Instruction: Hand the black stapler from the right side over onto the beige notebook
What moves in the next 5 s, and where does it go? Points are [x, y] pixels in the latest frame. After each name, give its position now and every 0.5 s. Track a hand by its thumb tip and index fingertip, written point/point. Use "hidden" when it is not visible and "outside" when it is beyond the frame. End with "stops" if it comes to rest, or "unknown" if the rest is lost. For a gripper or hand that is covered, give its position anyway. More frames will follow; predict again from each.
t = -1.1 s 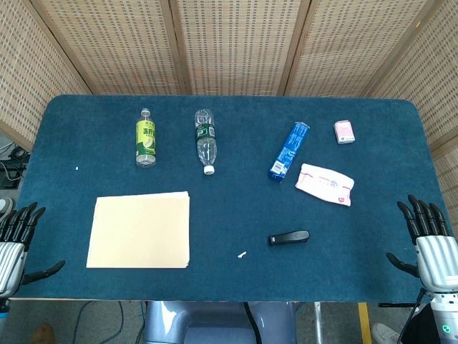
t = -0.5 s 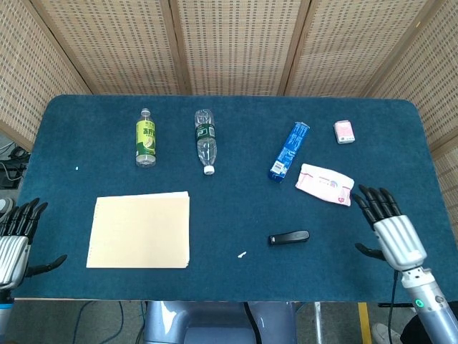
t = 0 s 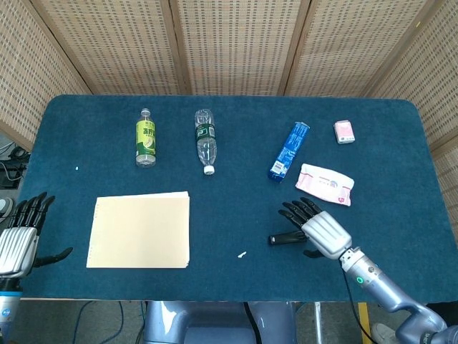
black stapler: [289, 237] [289, 237] [289, 237] [279, 232] [238, 229] [219, 237] stops
left hand: [72, 248]/[54, 196] [70, 249]/[53, 197] [69, 248]/[51, 196] [69, 246]/[51, 195] [67, 243]/[49, 193] [65, 240]/[47, 191] [66, 240]/[47, 190] [69, 241]/[51, 191] [86, 242]/[75, 192] [127, 243]/[142, 198] [164, 244]/[203, 227]
right hand: [303, 252]/[279, 211] [291, 245]/[275, 221] [286, 243]/[275, 228] [275, 238]/[262, 224] [236, 236]/[221, 229] [218, 244]/[201, 243] [218, 245]/[197, 243] [235, 234]/[209, 224] [303, 207]/[280, 180] [347, 233]/[344, 183] [366, 238]/[369, 188]

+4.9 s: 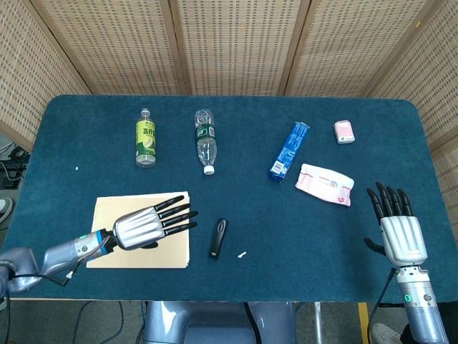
black stapler: [218, 238] [218, 238] [218, 238] [218, 238] [219, 238] [213, 233] [174, 221] [144, 220] [137, 222] stops
left hand: [157, 245]/[197, 224] [192, 239]/[230, 239] [205, 247]/[231, 249] [212, 250]/[233, 252] [215, 251]/[229, 256] [209, 245]/[223, 251] [170, 235]/[184, 239] [142, 234]/[156, 235] [134, 238]/[161, 224] [126, 236]/[154, 210] [107, 229]/[105, 186]
right hand: [364, 239]/[367, 188] [371, 235]/[379, 184] [375, 234]/[384, 183] [376, 234]/[386, 183] [376, 234]/[385, 183] [374, 235]/[383, 184] [370, 239]/[377, 187] [367, 241]/[373, 189] stops

